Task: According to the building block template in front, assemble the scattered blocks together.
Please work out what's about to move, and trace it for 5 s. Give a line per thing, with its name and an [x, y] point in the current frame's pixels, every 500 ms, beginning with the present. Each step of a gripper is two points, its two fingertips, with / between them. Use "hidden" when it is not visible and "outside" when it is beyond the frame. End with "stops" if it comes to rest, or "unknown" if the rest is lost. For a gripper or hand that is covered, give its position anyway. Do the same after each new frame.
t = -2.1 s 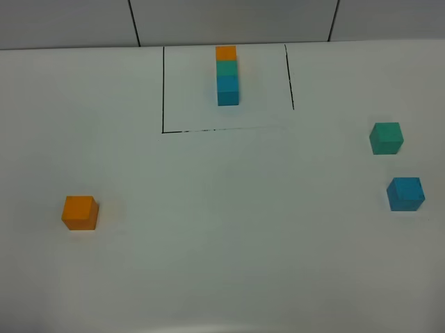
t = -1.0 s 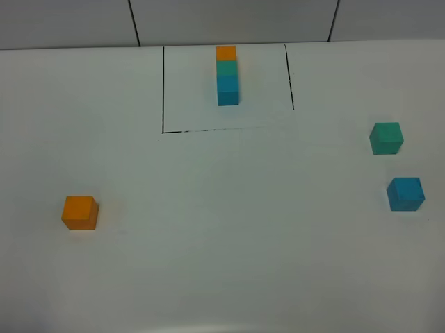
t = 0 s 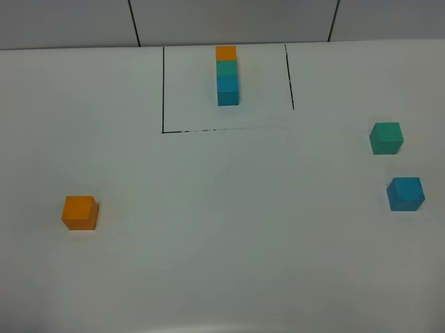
orange cube: [81, 213] [81, 213] [81, 213] [81, 213] [81, 213] [81, 213] [81, 213] [80, 213] [79, 213] [84, 201] [101, 167]
left gripper: outside outside outside outside [81, 209]/[15, 208] [93, 212]/[28, 211] [105, 215]/[41, 213] [101, 216]/[48, 214] [96, 218]/[55, 215] [98, 207]/[67, 201] [112, 175]/[88, 163]

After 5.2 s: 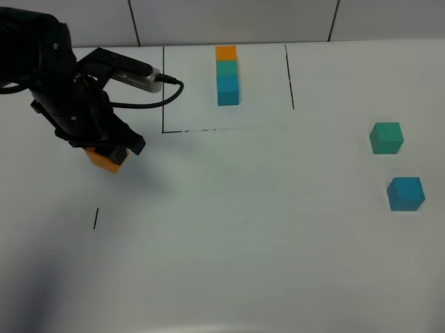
orange cube: [107, 154] [154, 152] [203, 141] [229, 141] [229, 144] [228, 146] stops
left gripper: [118, 162]/[96, 147] [164, 160]/[146, 144] [212, 153]/[197, 134] [235, 156]/[225, 135] [233, 160]/[226, 137] [230, 163]/[226, 139] [228, 165]/[227, 140] [230, 162]/[227, 139] [238, 152]/[227, 135] [242, 142]/[223, 131] [178, 122]/[144, 108]

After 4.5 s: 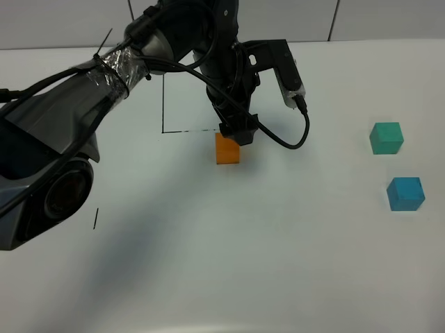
left gripper: [245, 143]/[227, 132] [180, 123]/[147, 109] [116, 102]/[67, 86] [65, 86]/[3, 68] outside outside outside outside outside outside outside

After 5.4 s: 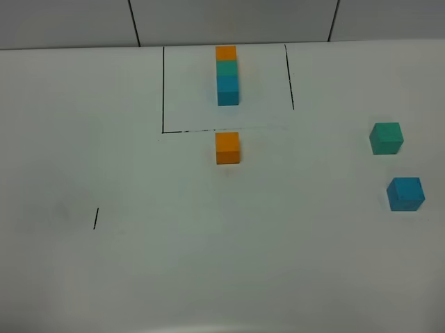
green cube: [387, 138] [387, 138] [387, 138] [387, 138] [387, 138] [387, 138] [387, 138] [379, 136] [347, 137] [295, 144] [277, 145]
right gripper: outside outside outside [421, 164]/[444, 162] [404, 156]/[440, 155] [378, 145]/[431, 143] [369, 142]/[420, 139] [366, 143]/[399, 135] [346, 147]/[356, 130] [309, 161]/[303, 137] [291, 162]/[285, 138]

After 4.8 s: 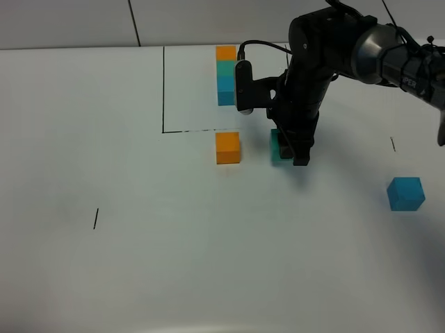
green cube: [283, 145] [265, 144] [254, 144] [253, 145] [252, 146] [251, 148] stops
right gripper: [298, 163]/[292, 139] [275, 160]/[271, 137] [261, 158]/[258, 136] [260, 159]/[257, 137] [260, 160]/[256, 138] [259, 162]/[256, 139] [259, 163]/[255, 140] [251, 174]/[253, 138] [275, 142]/[268, 123] [371, 184]/[416, 175] [391, 200]/[444, 194]

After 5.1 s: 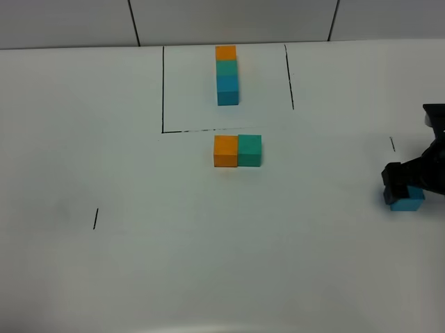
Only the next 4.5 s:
blue cube: [405, 194] [399, 183] [337, 165] [311, 156] [293, 150] [283, 150] [279, 151] [276, 151] stops
right gripper: [391, 202]/[444, 196] [394, 193]/[412, 181] [349, 185]/[347, 160] [326, 177]/[321, 151] [307, 169]/[302, 144] [297, 169]/[291, 144] [294, 171]/[288, 145] stops

